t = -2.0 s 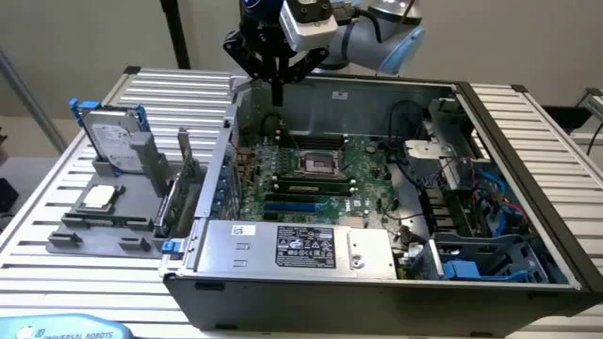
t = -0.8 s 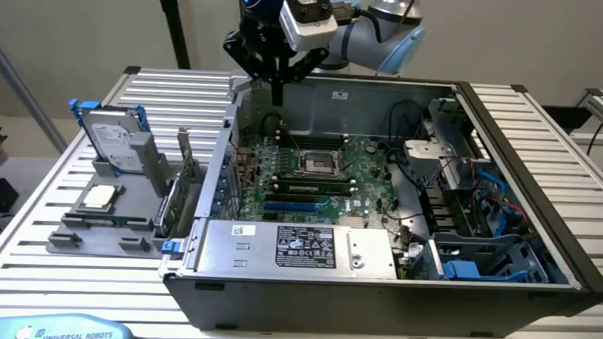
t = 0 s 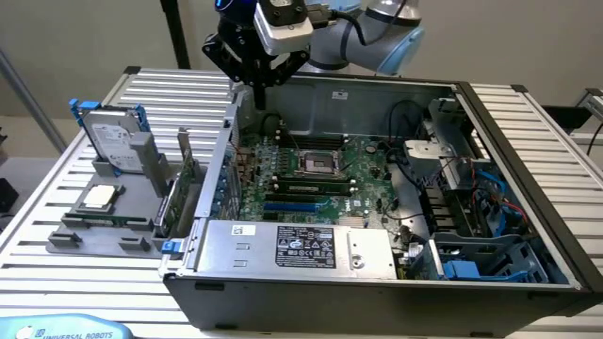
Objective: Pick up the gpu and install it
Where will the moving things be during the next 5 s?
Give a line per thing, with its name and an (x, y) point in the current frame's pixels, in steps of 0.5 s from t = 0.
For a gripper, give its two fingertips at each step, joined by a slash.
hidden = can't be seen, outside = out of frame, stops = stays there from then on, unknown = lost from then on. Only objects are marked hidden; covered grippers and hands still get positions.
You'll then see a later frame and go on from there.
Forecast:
black two-finger gripper: (258, 109)/(263, 109) (241, 112)/(246, 112) (223, 115)/(229, 115) (206, 118)/(212, 118) (190, 121)/(195, 121) (174, 125)/(180, 125) (161, 128)/(167, 127) (155, 129)/(161, 128) stops

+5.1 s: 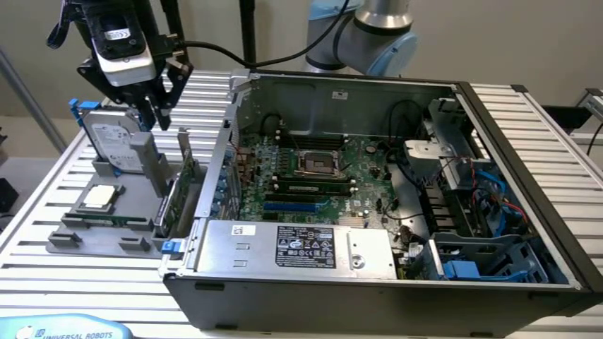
black two-finger gripper: (150, 129)/(164, 129) (148, 131)/(168, 131) (148, 134)/(170, 135) (150, 140)/(171, 141) (151, 148)/(172, 149) (153, 156)/(173, 157) (154, 163)/(174, 164) (156, 169)/(175, 170) (157, 174)/(176, 175) (159, 179)/(178, 180) (161, 183)/(180, 184)

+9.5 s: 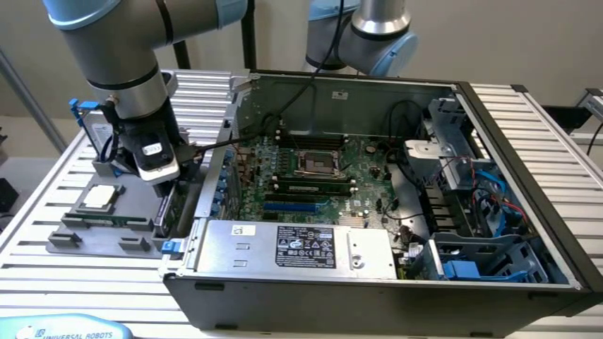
black two-finger gripper: (166, 194)/(182, 194) (166, 194)/(180, 194) (167, 194)/(179, 194) (167, 194)/(179, 194) (167, 194)/(179, 194) (167, 194)/(179, 194) (167, 194)/(179, 194) (167, 194)/(179, 194) (167, 194)/(179, 194) (165, 190)/(178, 190) (162, 183)/(175, 183)

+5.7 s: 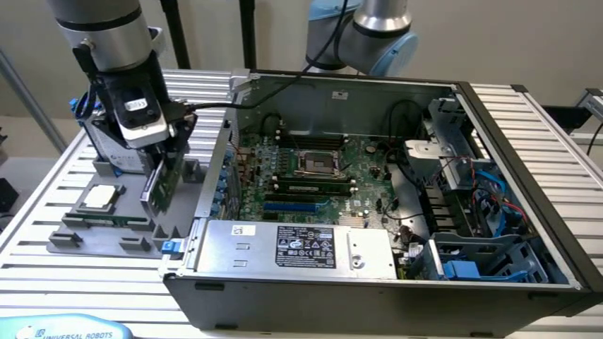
graphics card: (164, 175) (160, 165) (158, 155) (157, 144) (166, 133) (179, 122) (192, 111) (209, 109) (226, 109) (246, 116) (265, 122)
black two-finger gripper: (156, 168)/(171, 168) (153, 156)/(167, 156) (151, 144)/(166, 144) (150, 132)/(165, 132) (158, 119)/(173, 119) (171, 106)/(186, 106) (185, 95)/(201, 95) (203, 93)/(219, 93) (221, 93)/(237, 93) (241, 100)/(257, 100) (261, 106)/(276, 106)

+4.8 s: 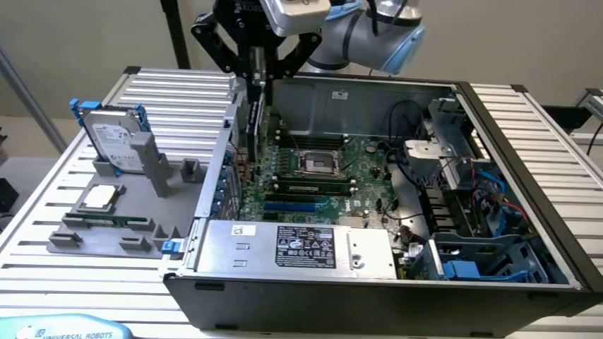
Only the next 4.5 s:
graphics card: (257, 120) (276, 125) (296, 131) (315, 137) (330, 143) (336, 145) stops
black two-finger gripper: (253, 104)/(269, 104) (271, 110)/(286, 111) (289, 117)/(304, 117) (307, 123)/(322, 124) (322, 130)/(337, 131) (328, 133)/(343, 134) stops

